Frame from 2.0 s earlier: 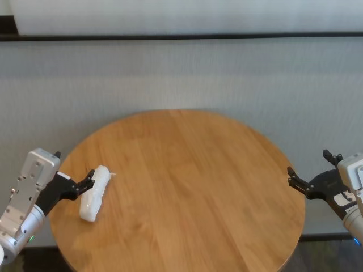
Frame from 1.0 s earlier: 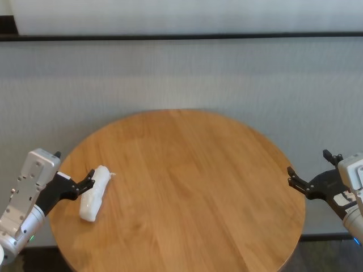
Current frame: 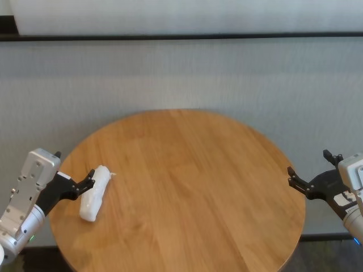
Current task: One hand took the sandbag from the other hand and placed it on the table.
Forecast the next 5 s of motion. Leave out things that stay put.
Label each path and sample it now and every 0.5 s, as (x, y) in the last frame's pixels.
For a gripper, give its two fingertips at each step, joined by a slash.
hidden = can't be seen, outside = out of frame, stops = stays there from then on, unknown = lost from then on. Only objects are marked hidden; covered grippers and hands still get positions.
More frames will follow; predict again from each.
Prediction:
left gripper: (58, 153)/(92, 171) (65, 156)/(97, 174) (71, 159)/(100, 177) (75, 163)/(104, 180) (79, 167)/(107, 183) (80, 172)/(107, 189) (80, 177)/(107, 194) (81, 180)/(108, 196) (81, 179)/(108, 195) (81, 179)/(108, 195) (86, 181)/(105, 193)

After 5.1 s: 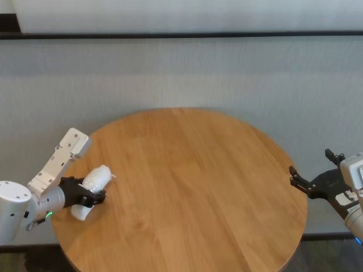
white sandbag: (91, 192) (91, 191) (91, 191) (91, 191) (91, 191) (89, 192) (89, 192) (88, 191) (88, 187) (87, 176) (90, 158)
left gripper: (87, 181)/(104, 193) (88, 182)/(102, 191) (88, 182)/(102, 191) (88, 182)/(102, 191) (88, 183)/(102, 191) (87, 183)/(101, 192) (86, 183)/(100, 191) (85, 181)/(99, 190) (85, 178)/(99, 187) (84, 166)/(98, 175) (86, 148)/(101, 158)

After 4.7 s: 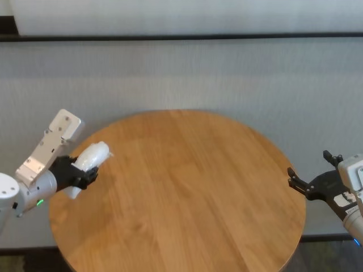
white sandbag: (86, 169) (93, 151) (99, 133) (109, 118) (132, 116) (155, 113) (171, 116) (180, 123) (184, 127) (185, 129) (186, 131)
left gripper: (83, 159)/(97, 168) (88, 141)/(103, 151) (94, 122)/(110, 134) (104, 107)/(120, 121) (128, 104)/(142, 120) (152, 101)/(165, 120) (169, 105)/(180, 125) (179, 112)/(189, 134) (184, 116)/(193, 139) (185, 118)/(194, 141) (187, 120)/(196, 143)

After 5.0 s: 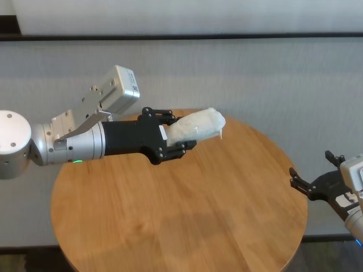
right gripper: (291, 169)/(327, 152) (291, 169)/(327, 152) (291, 169)/(327, 152) (291, 169)/(327, 152) (291, 170)/(327, 153) (285, 183)/(319, 164) (271, 203)/(300, 182) (259, 207)/(282, 188) (252, 204)/(272, 189) (247, 198)/(265, 189) (240, 185)/(257, 179)

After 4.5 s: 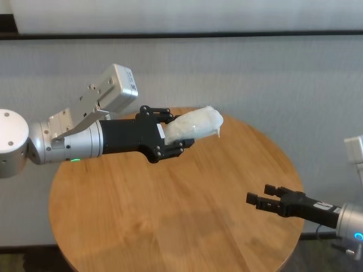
right gripper: (247, 198)/(265, 189) (240, 185)/(257, 179) (232, 173)/(248, 169) (224, 161)/(239, 159) (234, 143)/(247, 144) (235, 131)/(247, 134) (234, 121)/(246, 125) (235, 115)/(247, 121) (234, 117)/(246, 122) (231, 123)/(244, 127) (222, 124)/(235, 128)

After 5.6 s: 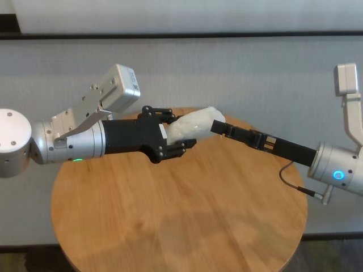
right gripper: (212, 126)/(225, 130) (207, 127)/(221, 131) (204, 123)/(217, 128) (199, 124)/(212, 128) (198, 124)/(210, 128) (196, 124)/(208, 128) (194, 123)/(203, 127) (194, 122)/(201, 126) (193, 123)/(201, 127) (192, 124)/(200, 127) (191, 125)/(199, 128)

